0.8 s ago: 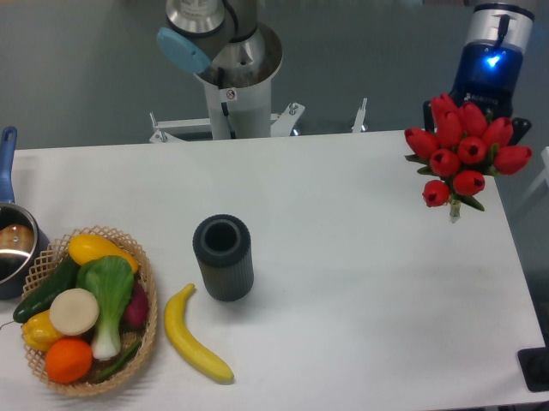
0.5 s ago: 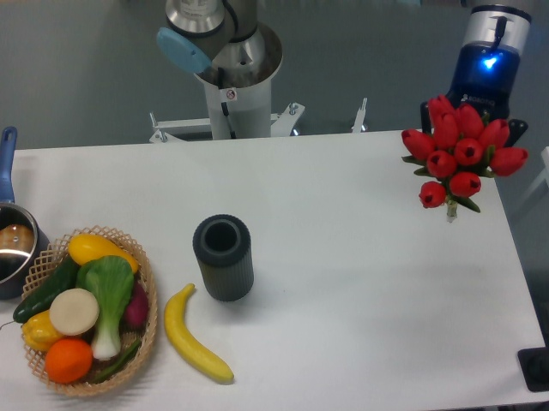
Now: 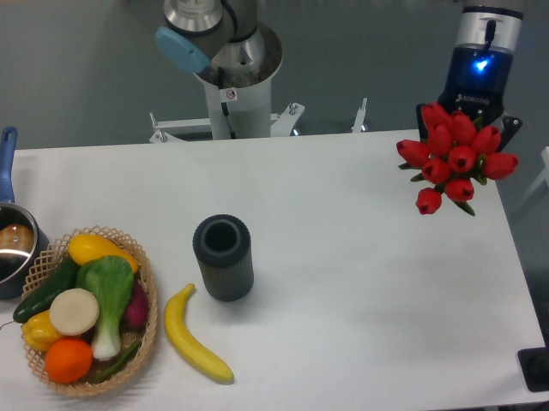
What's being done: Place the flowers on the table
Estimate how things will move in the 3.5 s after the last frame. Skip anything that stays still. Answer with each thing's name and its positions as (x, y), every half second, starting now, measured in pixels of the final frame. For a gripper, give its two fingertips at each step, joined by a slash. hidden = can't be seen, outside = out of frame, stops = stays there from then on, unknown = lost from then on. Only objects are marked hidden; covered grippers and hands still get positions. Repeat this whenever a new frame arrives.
red tulip bouquet: (455, 158) (416, 193) (401, 223) (386, 253) (371, 283) (374, 289) (378, 296) (380, 300)
robot gripper: (456, 149)/(472, 152) (427, 175)/(443, 177) (408, 208)/(423, 211) (389, 241)/(404, 245) (370, 274)/(384, 279) (387, 226)/(416, 239) (404, 178)/(448, 198) (413, 152)/(466, 176)

